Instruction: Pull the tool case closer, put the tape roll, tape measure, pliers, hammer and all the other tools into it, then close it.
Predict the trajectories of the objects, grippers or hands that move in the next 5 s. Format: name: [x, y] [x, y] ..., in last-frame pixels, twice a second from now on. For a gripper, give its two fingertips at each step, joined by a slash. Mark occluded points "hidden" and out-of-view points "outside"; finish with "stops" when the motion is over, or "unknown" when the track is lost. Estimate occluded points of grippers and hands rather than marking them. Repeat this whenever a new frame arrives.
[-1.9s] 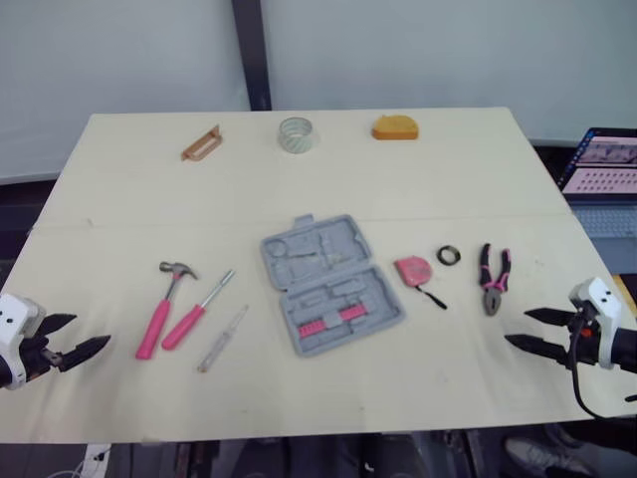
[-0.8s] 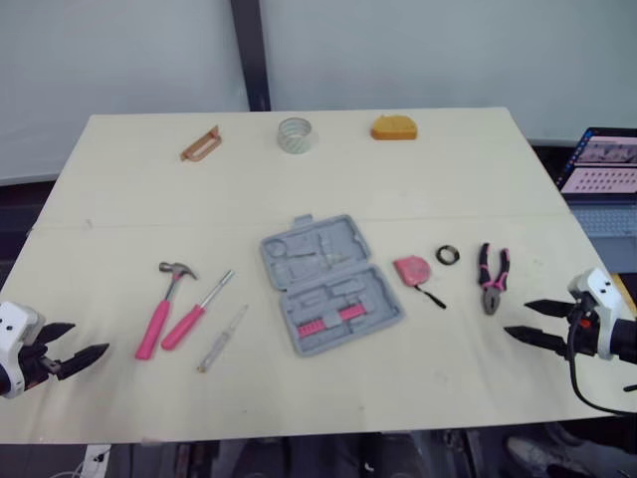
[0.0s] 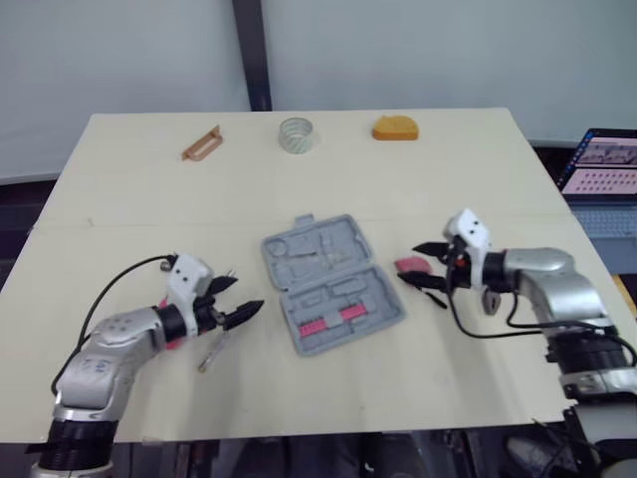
grey tool case: [331, 285] [331, 285] [324, 283] [321, 303] [323, 332] [324, 356] [325, 368] [326, 373] [328, 379] stops
left gripper: [239, 279]/[265, 301] [270, 293]/[271, 296] [281, 286]/[278, 290] [275, 300]/[274, 303] [273, 328]/[272, 331] [272, 351]/[271, 354] [272, 360]/[271, 363] [273, 365]/[272, 368] [273, 370]/[272, 373] stops
right gripper: [412, 248]/[396, 275] [381, 256]/[380, 259] [368, 260]/[367, 263] [366, 291]/[365, 293] [370, 320]/[369, 323] [373, 344]/[372, 347] [374, 357]/[373, 359] [375, 361]/[375, 364] [376, 366]/[376, 369] stops

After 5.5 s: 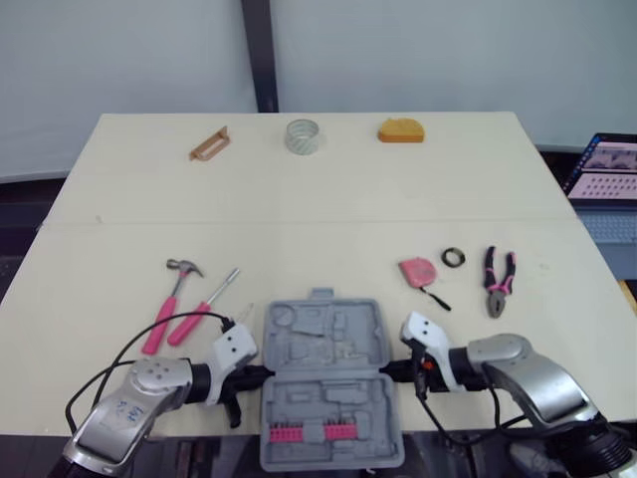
left gripper: [275, 371]/[274, 374] [275, 371]/[274, 374] [264, 372]/[264, 375] [204, 335]/[218, 350] [77, 335]/[118, 343] [73, 331]/[115, 339] [204, 281]/[231, 306] [314, 263]/[332, 304] [330, 265]/[348, 308] [337, 267]/[355, 309] [339, 265]/[357, 308]
right gripper: [379, 369]/[379, 371] [379, 369]/[379, 371] [381, 367]/[380, 370] [438, 330]/[436, 338] [544, 306]/[517, 319] [549, 298]/[519, 310] [475, 274]/[453, 289] [452, 255]/[439, 265] [446, 252]/[434, 260] stops

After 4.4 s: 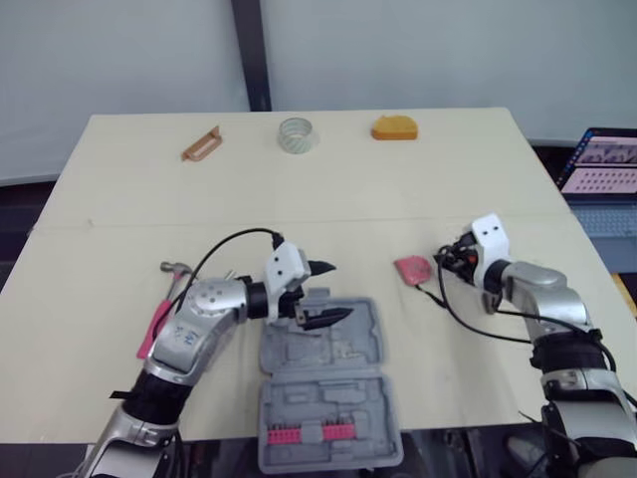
black tape roll: [448, 255] [448, 255] [447, 255] [446, 254] [445, 253] [443, 249] [376, 269] [292, 296] [275, 313] stops
left gripper: [336, 267]/[354, 310] [338, 266]/[356, 309] [340, 263]/[358, 306] [342, 261]/[361, 304] [343, 259]/[362, 302] [343, 259]/[362, 302] [291, 282]/[311, 325] [227, 312]/[246, 355] [223, 320]/[245, 364] [222, 316]/[244, 359] [222, 314]/[244, 356]
right gripper: [444, 251]/[434, 258] [443, 251]/[433, 257] [442, 251]/[433, 257] [441, 252]/[434, 258] [441, 251]/[434, 257] [440, 249]/[434, 254] [372, 271]/[366, 276] [287, 299]/[282, 304] [273, 315]/[267, 320] stops

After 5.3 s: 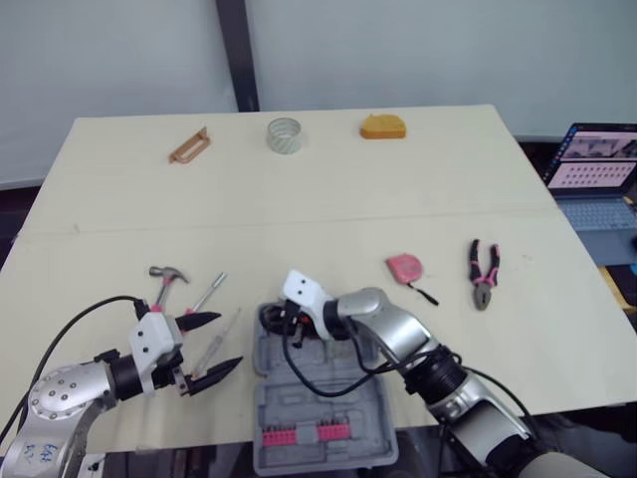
left gripper: [222, 315]/[244, 356] [222, 316]/[244, 357] [224, 310]/[247, 351] [224, 309]/[247, 350] [225, 309]/[248, 350] [226, 309]/[249, 350] [226, 309]/[249, 350] [226, 309]/[249, 350] [225, 311]/[248, 351] [198, 305]/[228, 336] [66, 337]/[107, 355]
right gripper: [272, 317]/[265, 325] [267, 301]/[253, 340] [265, 309]/[260, 318] [267, 301]/[262, 319] [265, 302]/[262, 316] [264, 306]/[262, 316] [264, 311]/[261, 319] [263, 316]/[261, 322] [261, 317]/[259, 323] [331, 272]/[320, 301] [494, 296]/[475, 320]

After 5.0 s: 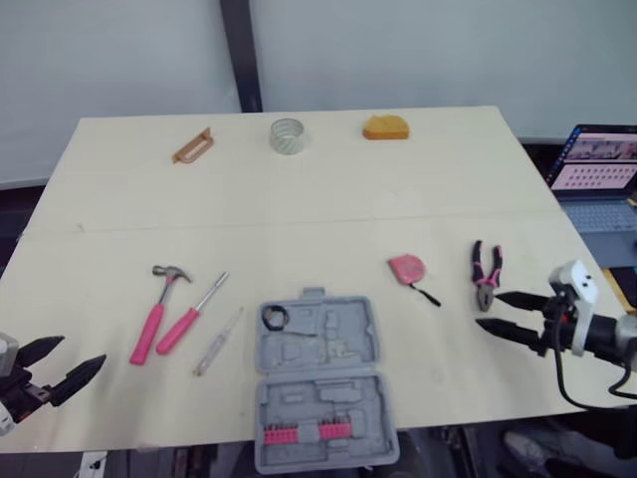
pink tape measure: [407, 269] [403, 269] [406, 269] [407, 269] [409, 270] [410, 270] [416, 312] [415, 345] [413, 363] stops
left gripper: [66, 337]/[107, 355] [41, 349]/[85, 363] [86, 339]/[123, 362] [165, 317]/[195, 348] [244, 295]/[266, 333] [323, 273]/[337, 318] [329, 285]/[337, 335] [329, 299]/[332, 350] [328, 311]/[327, 364] [327, 322]/[325, 377] [331, 329]/[327, 386]
right gripper: [494, 296]/[475, 320] [535, 312]/[511, 332] [507, 293]/[484, 315] [477, 292]/[461, 307] [448, 291]/[438, 300] [418, 290]/[415, 293] [417, 334]/[414, 337] [416, 370]/[413, 373] [423, 389]/[415, 402] [435, 370]/[424, 410] [419, 340]/[427, 389]

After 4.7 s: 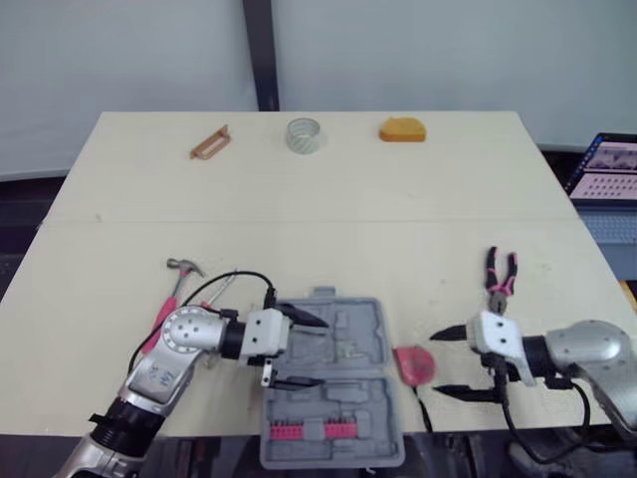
pink tape measure: [415, 365] [413, 363] [414, 361] [412, 351] [391, 314] [374, 311] [362, 313] [358, 316] [358, 316] [356, 315] [353, 314]
left gripper: [329, 326]/[325, 381] [331, 332]/[327, 389] [331, 329]/[329, 387] [328, 323]/[327, 380] [313, 308]/[316, 361] [307, 306]/[311, 356] [303, 304]/[309, 354] [304, 303]/[310, 352] [304, 303]/[311, 352] stops
right gripper: [429, 339]/[431, 388] [413, 342]/[425, 389] [409, 341]/[418, 384] [405, 332]/[409, 370] [390, 299]/[387, 334] [375, 298]/[371, 330] [363, 301]/[359, 331] [360, 302]/[356, 332] stops

